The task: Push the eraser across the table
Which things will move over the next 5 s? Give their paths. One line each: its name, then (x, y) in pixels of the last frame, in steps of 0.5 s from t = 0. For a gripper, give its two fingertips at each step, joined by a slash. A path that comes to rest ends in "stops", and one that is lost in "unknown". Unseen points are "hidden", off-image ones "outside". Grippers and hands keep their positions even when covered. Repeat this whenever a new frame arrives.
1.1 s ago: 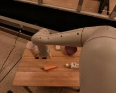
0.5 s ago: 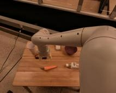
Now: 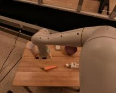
robot's right gripper: (40, 61)/(52, 60) (40, 61)/(52, 60) (40, 61)/(52, 60) (40, 61)/(52, 60) (45, 60)/(55, 59) (45, 56)/(55, 54) (45, 54)/(54, 52) (45, 54)/(53, 51) (45, 53)/(51, 51) (47, 52)/(47, 52) (45, 53)/(46, 53)

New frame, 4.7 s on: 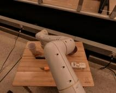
black and orange eraser: (41, 56) (41, 57) (40, 58) (37, 60) (34, 63) (31, 65) (25, 68) (21, 70) hidden hidden hidden
robot's right gripper: (46, 53)/(47, 52) (45, 54)/(45, 54) (42, 57)/(43, 56) (40, 60)/(41, 60) (38, 64)/(38, 63) (34, 66)/(34, 65) (29, 68)/(29, 67) (21, 71)/(21, 70) (11, 76)/(11, 75) (7, 76)/(8, 75) (7, 76)/(9, 75)

